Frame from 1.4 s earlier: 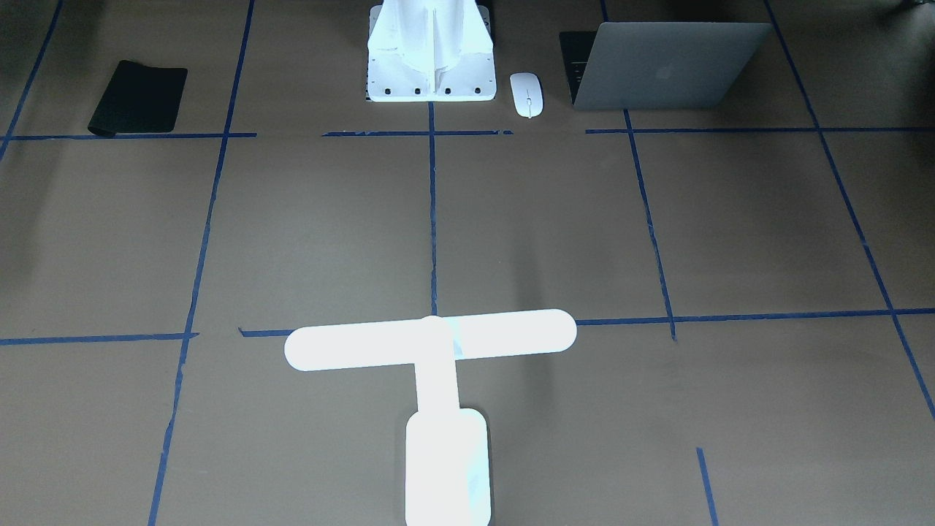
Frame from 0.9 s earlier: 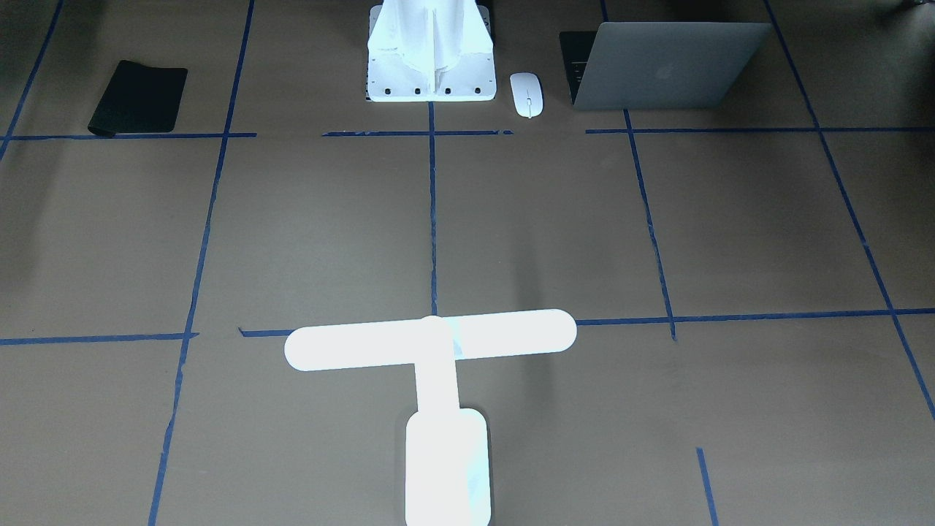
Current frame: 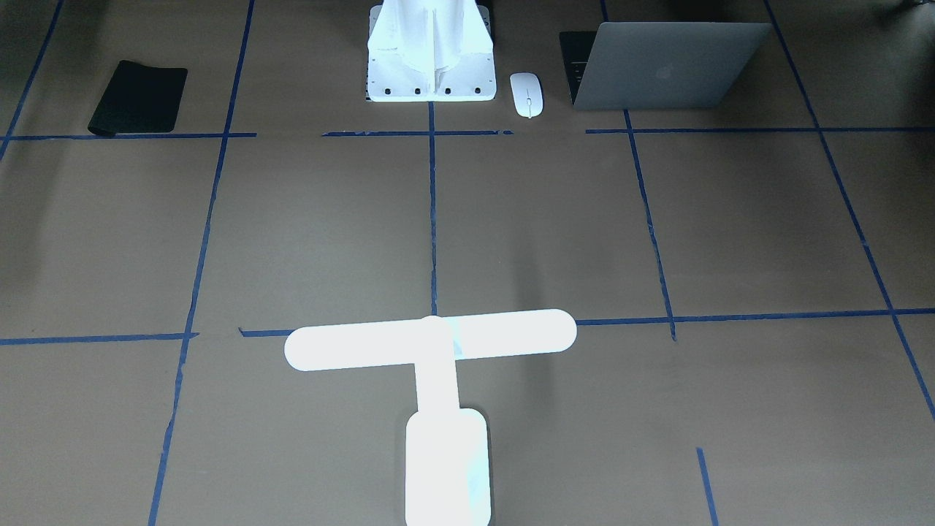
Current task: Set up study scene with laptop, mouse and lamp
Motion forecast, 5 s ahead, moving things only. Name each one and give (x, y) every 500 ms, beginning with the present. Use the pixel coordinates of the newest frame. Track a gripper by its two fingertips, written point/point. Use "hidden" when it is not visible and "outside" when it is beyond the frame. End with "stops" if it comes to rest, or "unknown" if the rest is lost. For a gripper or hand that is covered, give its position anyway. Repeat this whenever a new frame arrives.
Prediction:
robot's left gripper: outside outside outside outside outside/(916, 65) (892, 14)/(860, 42) (837, 3)/(807, 30) (803, 9)/(778, 41) (742, 13)/(722, 49) (695, 5)/(680, 44) outside/(685, 37)

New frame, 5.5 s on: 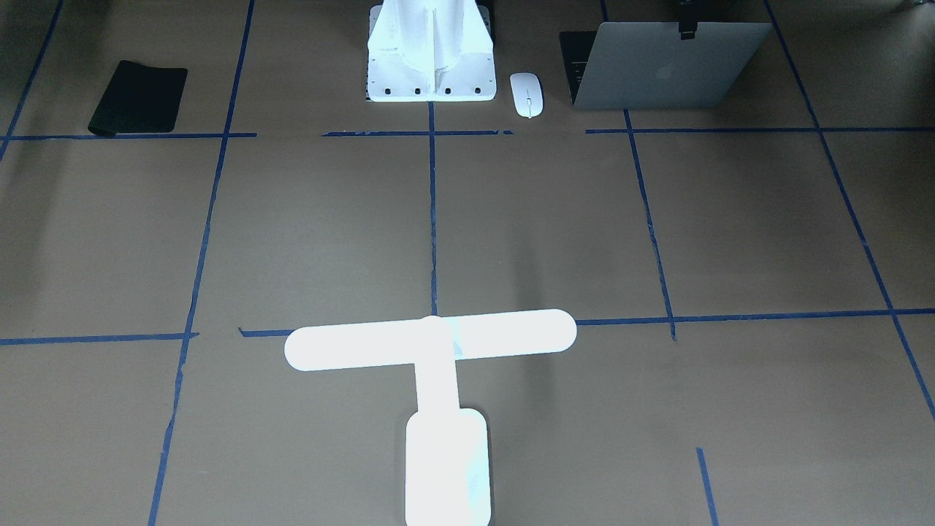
gray laptop: (657, 66) (657, 66) (659, 67) (664, 71) (675, 79) (706, 101) (704, 145) (655, 193) (599, 235) (554, 247) (509, 259)
robot's left gripper: outside/(688, 39) (683, 4)/(680, 45) (682, 17)/(680, 49) (681, 41)/(681, 45) (694, 50)/(694, 52) (734, 66)/(734, 68) (730, 114)/(730, 116) (682, 172)/(683, 174) (604, 218)/(604, 220) (529, 241)/(530, 244) (479, 260)/(479, 263)

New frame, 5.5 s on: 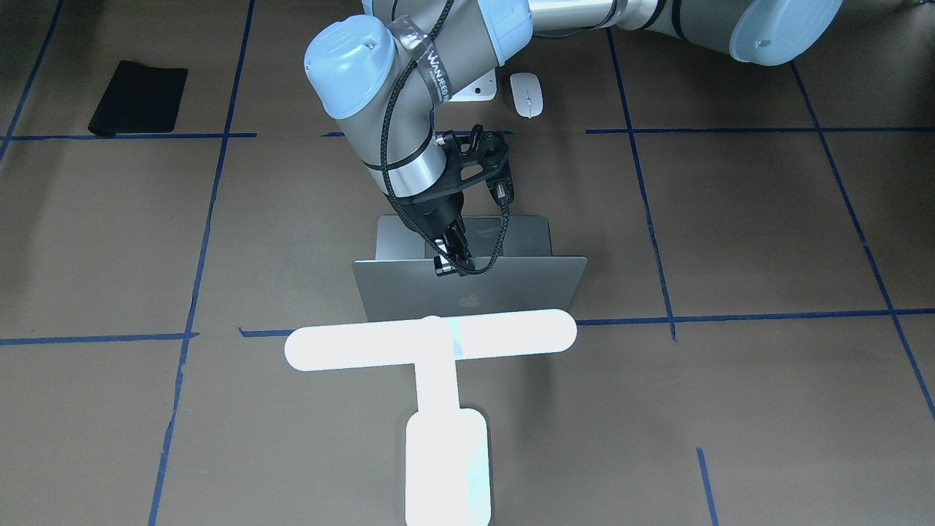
robot's left gripper: (468, 271)/(468, 273) (467, 271)/(467, 274) (463, 256)/(467, 285) (466, 218)/(466, 270) (508, 173)/(496, 221) (567, 124)/(535, 160) (578, 109)/(541, 140) (577, 75)/(537, 100) (572, 67)/(531, 90) stops
robot's right gripper: outside outside outside outside outside outside outside outside (22, 170)/outside (65, 146)/(14, 145) (96, 138)/(45, 134)

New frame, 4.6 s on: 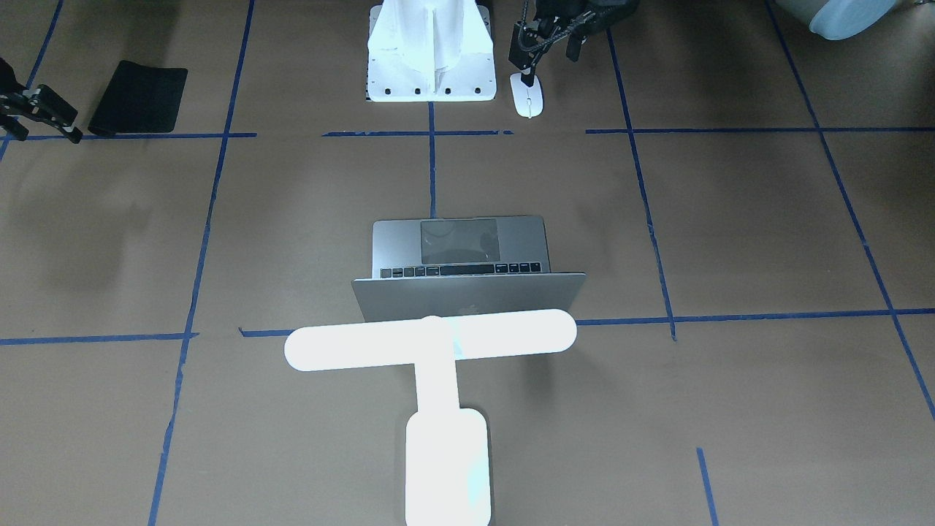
black mouse pad: (139, 98) (139, 98) (139, 98) (139, 98) (139, 98) (139, 98) (139, 98) (138, 98) (137, 99) (138, 99) (163, 104)
robot's right gripper: (76, 143)/(25, 140) (96, 135)/(44, 131) (105, 123)/(56, 119) (123, 118)/(76, 115) (133, 114)/(87, 110) (128, 108)/(82, 103) (126, 106)/(81, 102) (116, 104)/(85, 101) (95, 104)/(94, 104) (105, 102)/(104, 102) (133, 103)/(132, 103)

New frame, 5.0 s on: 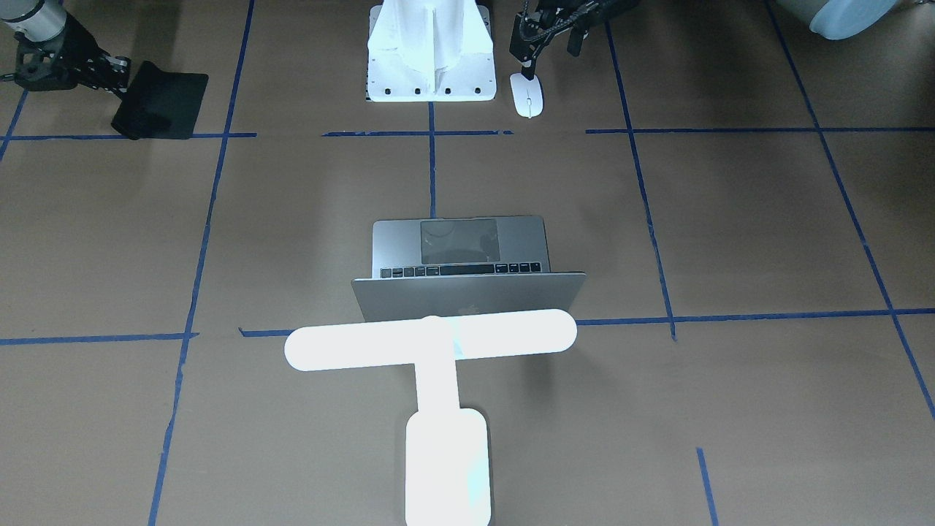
black mouse pad: (161, 102) (192, 132) (223, 162) (265, 202) (302, 239) (320, 259) (332, 277) (318, 279) stops
robot's left gripper: (570, 58)/(528, 80) (570, 58)/(528, 80) (575, 59)/(533, 81) (576, 60)/(535, 82) (577, 61)/(536, 83) (578, 62)/(536, 83) (580, 63)/(537, 84) (587, 68)/(540, 84) (571, 76)/(524, 81) (559, 79)/(514, 79) (550, 91)/(507, 90)
robot's right gripper: (130, 102)/(130, 102) (161, 121)/(161, 122) (190, 153)/(189, 154) (232, 193)/(231, 193) (280, 226)/(279, 226) (299, 256)/(299, 256) (302, 271)/(291, 272) (276, 264)/(228, 264) (221, 248)/(160, 248) (138, 231)/(71, 236) (50, 216)/outside

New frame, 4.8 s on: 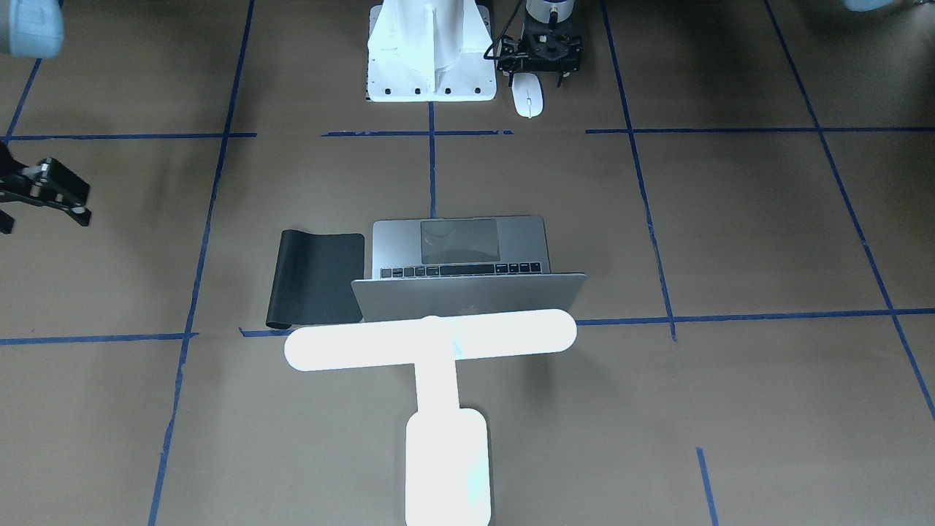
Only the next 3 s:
white computer mouse: (526, 95) (526, 95) (527, 95) (528, 95) (528, 100) (528, 109) (527, 117)
robot's left gripper: (554, 87)/(511, 87) (549, 93)/(507, 91) (550, 95)/(508, 94) (548, 96)/(509, 96) (540, 97)/(512, 96) (553, 95)/(522, 93) (528, 131)/(496, 131)
robot's right gripper: (85, 223)/(14, 230) (22, 210)/outside (16, 210)/outside (16, 211)/outside (14, 212)/outside outside outside

